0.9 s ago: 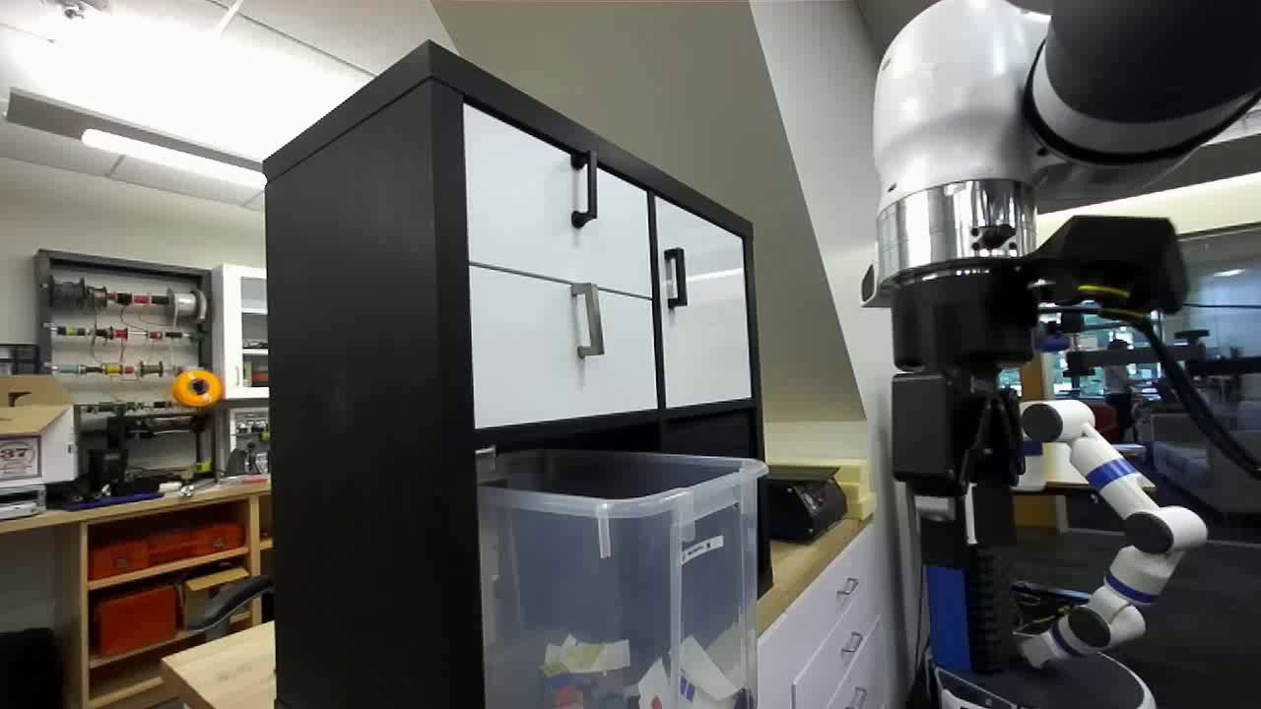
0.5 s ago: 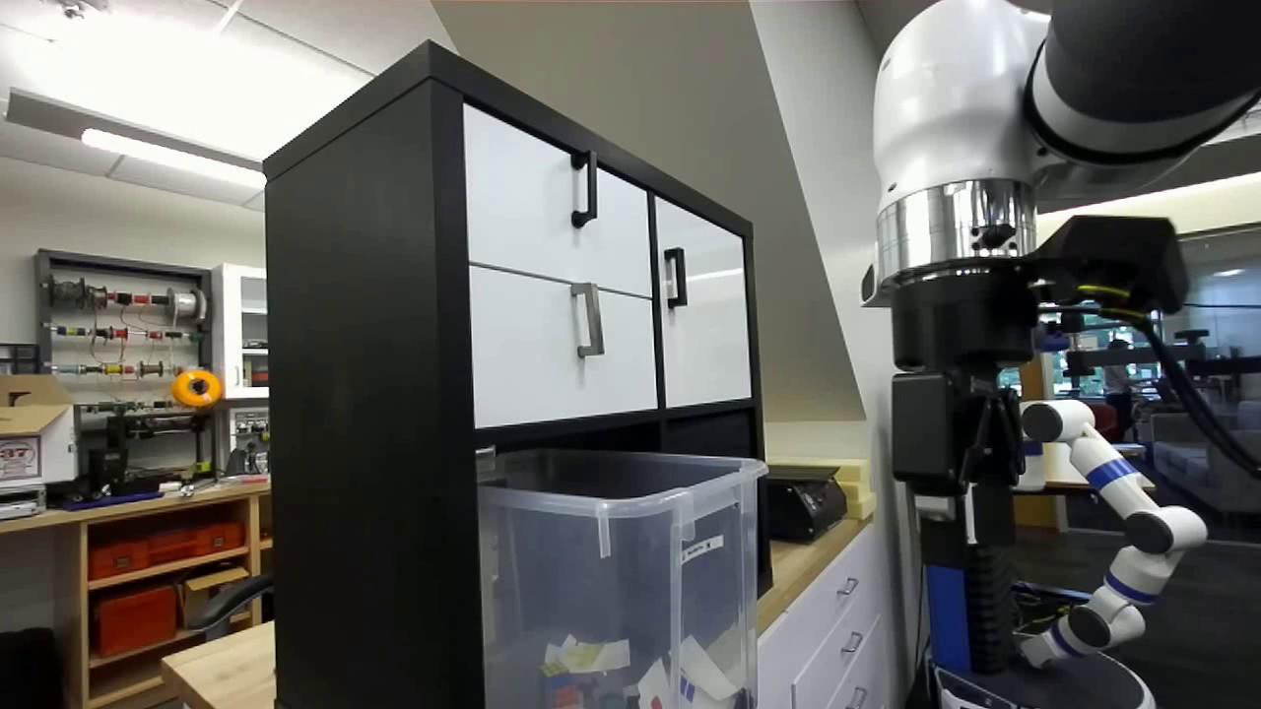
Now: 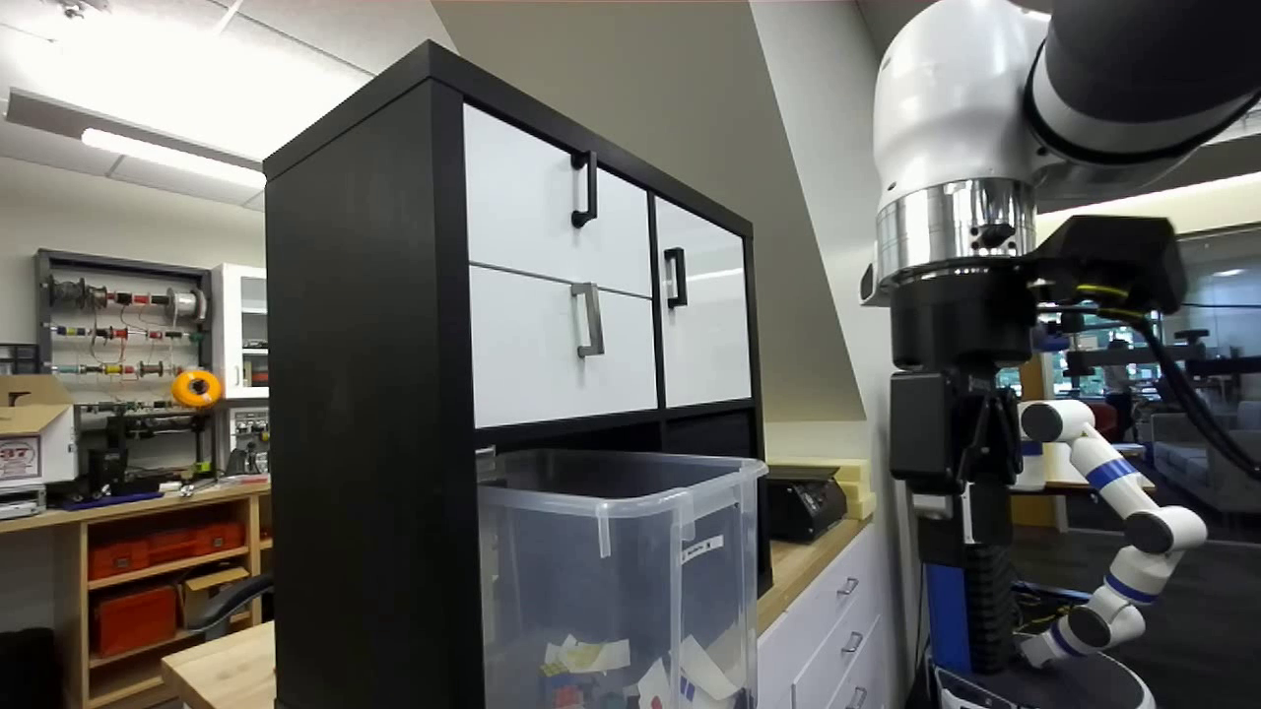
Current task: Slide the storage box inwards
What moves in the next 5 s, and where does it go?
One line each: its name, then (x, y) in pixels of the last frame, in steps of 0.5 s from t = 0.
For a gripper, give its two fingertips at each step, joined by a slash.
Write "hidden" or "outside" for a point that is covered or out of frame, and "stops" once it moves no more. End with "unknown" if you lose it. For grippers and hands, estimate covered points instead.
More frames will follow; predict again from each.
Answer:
clear plastic storage box: (597, 605) (597, 605) (597, 605) (597, 605) (595, 604) (584, 601) (572, 598) (547, 594) (525, 591) (519, 590) (513, 589)
gripper: (989, 544)/(943, 564) (908, 567)/(859, 590) (832, 579)/(791, 608) (779, 556)/(735, 578) (724, 558)/(686, 575) (696, 561)/(680, 567) (672, 562)/(670, 563) (637, 553)/(635, 554) (608, 553)/(605, 554) (587, 558)/(584, 559) (603, 554)/(584, 563)

